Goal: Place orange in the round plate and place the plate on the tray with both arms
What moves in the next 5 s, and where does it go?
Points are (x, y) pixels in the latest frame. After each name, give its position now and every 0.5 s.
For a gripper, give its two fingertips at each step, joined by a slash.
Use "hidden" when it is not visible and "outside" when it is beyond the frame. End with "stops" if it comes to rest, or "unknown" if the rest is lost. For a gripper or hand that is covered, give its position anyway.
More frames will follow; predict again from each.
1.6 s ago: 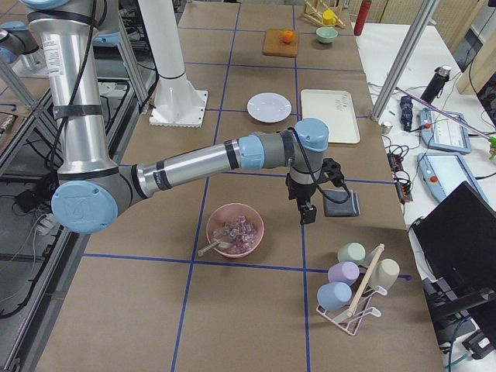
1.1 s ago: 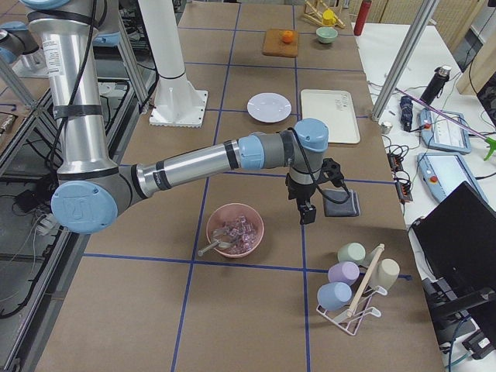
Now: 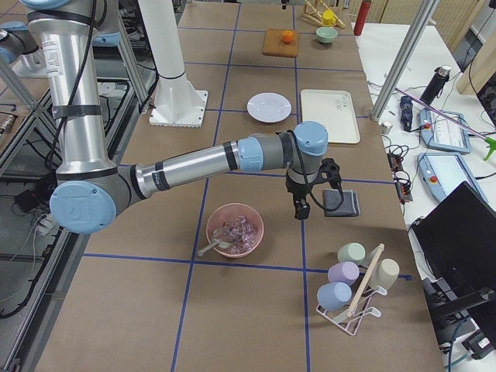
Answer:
orange: (288, 36) (288, 36) (288, 36) (288, 36) (288, 36) (288, 36) (288, 36) (287, 37) (287, 38) (284, 54) (282, 70)
robot's left gripper: (289, 5)/(286, 12) (290, 15)/(288, 22) (292, 22)/(290, 30) (292, 26)/(290, 34) (292, 28)/(290, 36) (291, 29)/(290, 37) (291, 32)/(289, 40) (291, 35)/(290, 41) (292, 37)/(291, 42) (295, 41)/(297, 47) (284, 72)/(287, 78)

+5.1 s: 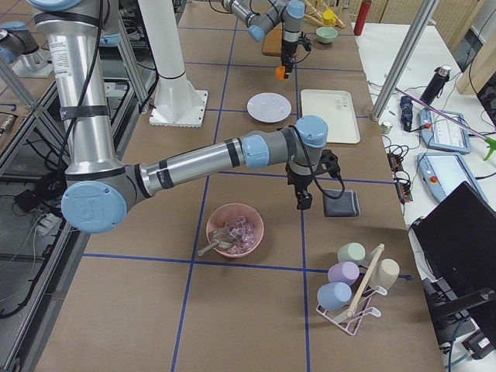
orange: (281, 73) (273, 92) (270, 101) (270, 103) (270, 105) (271, 107) (272, 109) hidden hidden hidden hidden
robot's left gripper: (284, 76)/(287, 82) (277, 93)/(280, 102) (272, 98)/(274, 107) (273, 101)/(275, 110) (272, 102)/(274, 111) (273, 101)/(275, 111) (278, 91)/(281, 102) (284, 67)/(286, 76) (294, 46)/(295, 53) (298, 35)/(299, 43) (299, 34)/(300, 42)
robot's right gripper: (291, 185)/(300, 207) (290, 184)/(299, 207) (290, 184)/(299, 206) (289, 184)/(299, 206) (289, 184)/(299, 207) (290, 183)/(299, 205) (294, 173)/(302, 194) (298, 145)/(302, 164) (285, 123)/(284, 141) (272, 110)/(269, 128) (272, 109)/(268, 127)

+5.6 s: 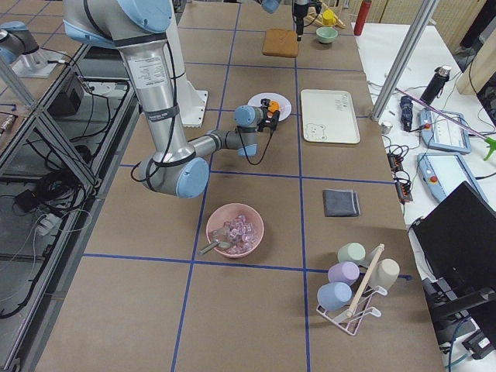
orange: (273, 107) (273, 107) (273, 107) (273, 106) (273, 105) (274, 104) (275, 103) (276, 101) (289, 97) (309, 90) (325, 97)
round white plate: (269, 107) (269, 107) (269, 107) (269, 106) (270, 105) (271, 104) (272, 103) (273, 101) (285, 97) (304, 91) (320, 97)
robot's left gripper: (299, 33)/(300, 41) (300, 32)/(301, 40) (300, 31)/(301, 38) (299, 30)/(300, 38) (299, 29)/(300, 37) (299, 29)/(301, 37) (299, 29)/(300, 36) (299, 28)/(300, 36) (299, 27)/(300, 35) (299, 23)/(300, 30) (300, 18)/(302, 26)
robot's right gripper: (269, 107)/(265, 125) (269, 107)/(265, 125) (268, 107)/(264, 124) (267, 107)/(263, 124) (267, 110)/(265, 121) (267, 113)/(266, 116) (267, 110)/(267, 111) (269, 108)/(269, 109) (275, 102)/(275, 103) (293, 95)/(293, 96) (309, 102)/(308, 103)

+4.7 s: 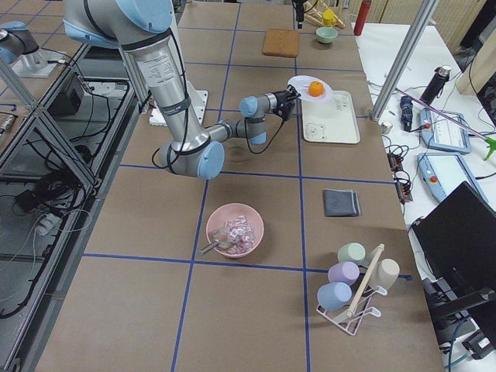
orange: (315, 88) (327, 100) (334, 110) (335, 112) (335, 113) (335, 113) (335, 113) (335, 113) (335, 113) (335, 113) hidden
round white plate: (310, 89) (322, 100) (328, 109) (329, 112) stops
robot's left gripper: (300, 21)/(301, 29) (300, 17)/(302, 24) (299, 15)/(301, 22) (299, 15)/(301, 22) (299, 15)/(301, 23) (299, 16)/(301, 23) (299, 15)/(301, 23) (300, 15)/(301, 23) (302, 12)/(301, 20) outside/(299, 8) outside/(292, 7)
robot's right gripper: (300, 96)/(299, 97) (311, 105)/(311, 106) (316, 114)/(315, 115) (318, 113)/(317, 115) (314, 103)/(306, 116) (297, 98)/(288, 113) (294, 106)/(290, 125) (314, 125)/(316, 144) (324, 158)/(332, 178) (314, 173)/(326, 194) (304, 187)/(318, 209)

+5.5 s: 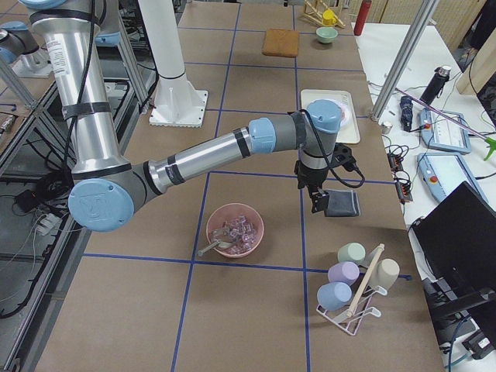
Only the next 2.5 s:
robot's right gripper: (301, 189)/(315, 211) (298, 191)/(310, 213) (293, 190)/(304, 213) (288, 197)/(298, 220) (283, 203)/(293, 226) (282, 203)/(293, 227)

